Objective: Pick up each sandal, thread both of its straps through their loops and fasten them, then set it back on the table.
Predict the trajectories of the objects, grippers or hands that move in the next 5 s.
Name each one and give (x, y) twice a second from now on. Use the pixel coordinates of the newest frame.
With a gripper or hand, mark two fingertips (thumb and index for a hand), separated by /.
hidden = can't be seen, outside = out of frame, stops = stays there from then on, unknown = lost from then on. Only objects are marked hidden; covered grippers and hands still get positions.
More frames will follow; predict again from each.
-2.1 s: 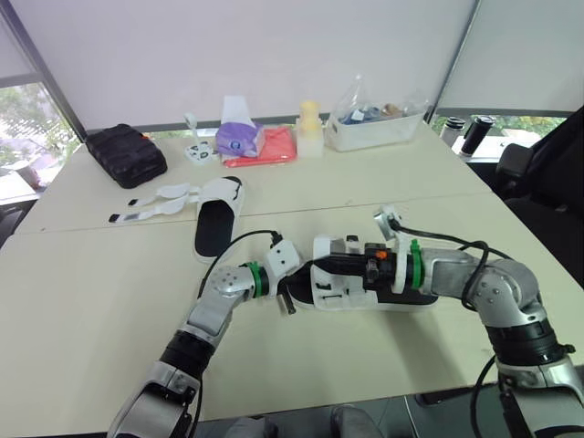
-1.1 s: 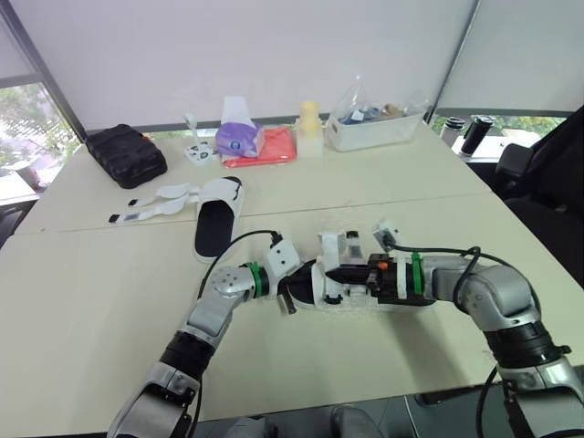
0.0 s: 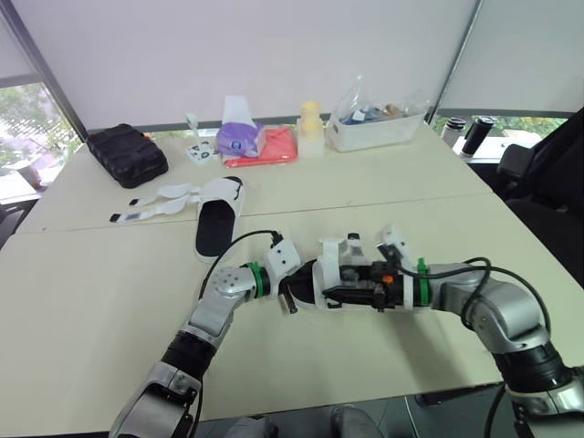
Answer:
white sandal with black insole: (361, 284) (361, 284) (361, 284) (361, 284) (363, 286) (367, 287) (368, 299) (368, 310) (370, 307) stops
right gripper: (334, 271)/(322, 292) (360, 317)/(351, 342) (350, 306)/(337, 326) (333, 304)/(318, 323) (331, 327)/(329, 331) (341, 366)/(342, 371) (321, 315)/(323, 321) (313, 271)/(313, 275) (327, 249)/(326, 253) (340, 223)/(336, 230) (331, 243)/(319, 262)

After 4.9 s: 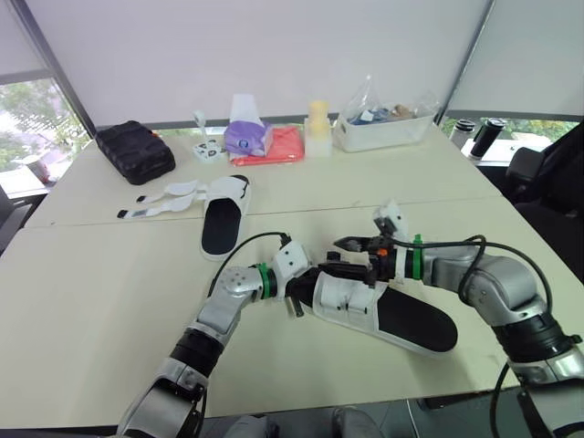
white sandal with black insole: (373, 307) (373, 307) (375, 303) (374, 303) (373, 304) (372, 304) (372, 300) (378, 282) (398, 254) (418, 226) (421, 219)
white sandal with black insole: (222, 214) (222, 214) (222, 214) (222, 214) (222, 214) (222, 214) (222, 214) (220, 215) (215, 215) (210, 215) (209, 215)
left gripper: (338, 277)/(339, 283) (338, 277)/(339, 283) (339, 277)/(339, 283) (315, 264)/(316, 268) (292, 250)/(293, 253) (273, 248)/(274, 251) (267, 262)/(268, 265) (272, 268)/(273, 271) (277, 264)/(278, 266) (282, 259)/(283, 262) (245, 237)/(251, 245)
right gripper: (333, 243)/(318, 266) (325, 245)/(324, 248) (339, 248)/(338, 252) (356, 270)/(354, 277) (373, 291)/(370, 302) (370, 295)/(369, 306) (347, 277)/(350, 284) (355, 258)/(357, 265) (384, 224)/(384, 231) (412, 190)/(411, 197) (380, 210)/(365, 224)

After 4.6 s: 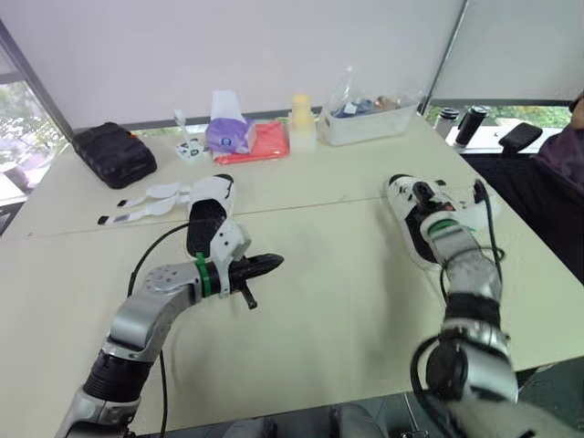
white sandal with black insole: (209, 215) (209, 215) (213, 215) (214, 214) (227, 220) (264, 234) (277, 253) (284, 272) (291, 292) stops
left gripper: (283, 258)/(284, 261) (236, 231)/(243, 240) (199, 200)/(221, 212) (208, 183)/(224, 194) (234, 188)/(238, 195) (277, 204)/(278, 211) (293, 226)/(292, 233) (301, 251)/(300, 257) (310, 275)/(308, 281) (315, 264)/(308, 291) (269, 259)/(266, 299)
right gripper: (418, 183)/(416, 191) (370, 217)/(352, 233) (336, 235)/(308, 258) (335, 226)/(306, 246) (352, 222)/(321, 241) (395, 215)/(362, 233) (402, 221)/(370, 239) (400, 229)/(369, 247) (398, 238)/(368, 255) (386, 250)/(361, 272) (372, 267)/(362, 278)
hand on the left: outside outside outside outside outside (514, 179)/(505, 175) (534, 204)/(525, 202) (558, 235)/(550, 236) (582, 266)/(576, 269) (582, 250)/(580, 255) (582, 233)/(577, 238)

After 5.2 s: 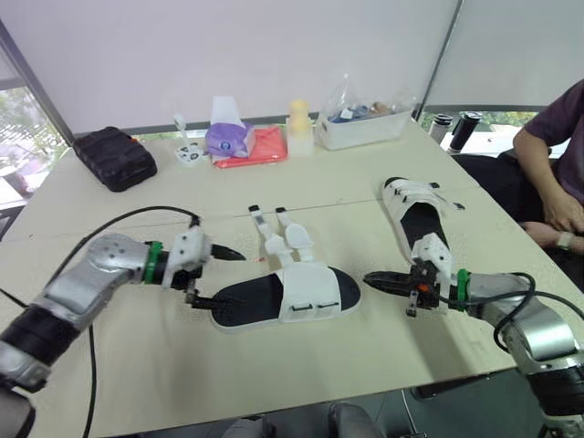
white sandal with black insole: (287, 295) (287, 295) (281, 296) (274, 299) (274, 299) (274, 298) (274, 297) (277, 296) (277, 296) (275, 296) (272, 297)
left gripper: (246, 258)/(245, 302) (231, 235)/(255, 247) (230, 247)/(250, 250) (268, 234)/(272, 237) (284, 217)/(289, 221) (288, 213)/(290, 217) (291, 208)/(290, 214) (282, 245)/(282, 249) (284, 248)/(284, 251) (259, 220)/(266, 224) (234, 191)/(247, 196)
right gripper: (366, 275)/(363, 279) (346, 287)/(346, 291) (318, 295)/(319, 301) (307, 303)/(308, 309) (305, 302)/(306, 309) (306, 303)/(307, 309) (307, 303)/(308, 309) (309, 304)/(310, 310) (309, 303)/(310, 309) (307, 299)/(308, 306) (304, 295)/(305, 302)
hand on the left: (582, 225)/(575, 232) (558, 217)/(552, 223) (530, 215)/(524, 222) (508, 211)/(503, 216) (505, 210)/(500, 214) (500, 205)/(495, 210) (495, 200)/(490, 205) (496, 200)/(491, 206) (493, 199)/(488, 204) (489, 198)/(484, 203) (484, 196)/(480, 202)
hand on the right: (520, 224)/(513, 231) (504, 224)/(495, 230) outside outside outside outside outside outside outside outside outside

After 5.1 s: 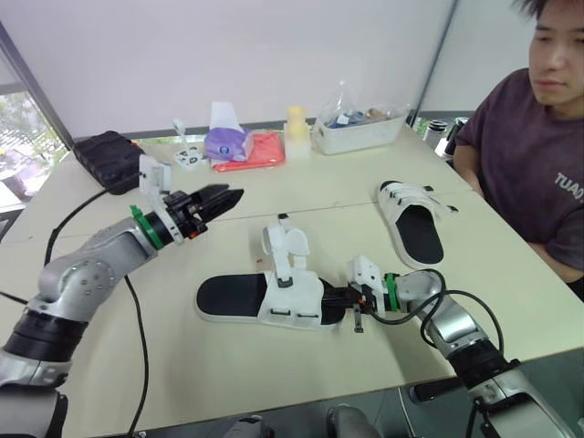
left gripper: (229, 185)/(244, 191) (247, 205)/(263, 211) (265, 224)/(282, 232) (282, 240)/(296, 247) (284, 243)/(287, 246) (286, 259)/(287, 262) (286, 272)/(287, 275) (284, 271)/(285, 273) (285, 265)/(286, 268) (286, 264)/(287, 267) (286, 281)/(287, 284)

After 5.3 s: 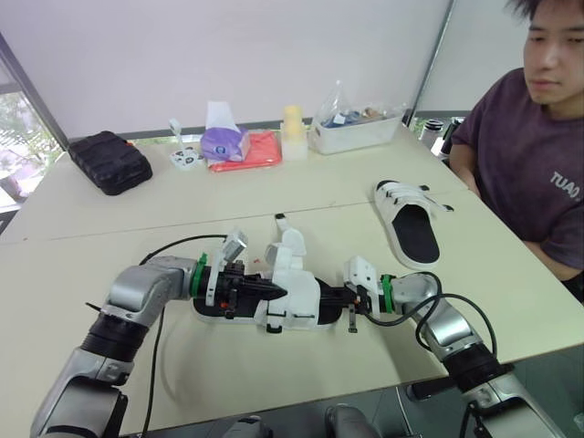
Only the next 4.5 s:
left gripper: (287, 291)/(287, 294) (272, 297)/(277, 305) (248, 306)/(253, 327) (257, 329)/(265, 355) (274, 335)/(275, 349) (266, 373)/(262, 381) (263, 360)/(259, 368) (273, 301)/(272, 307) (283, 242)/(286, 245) (261, 222)/(270, 231)

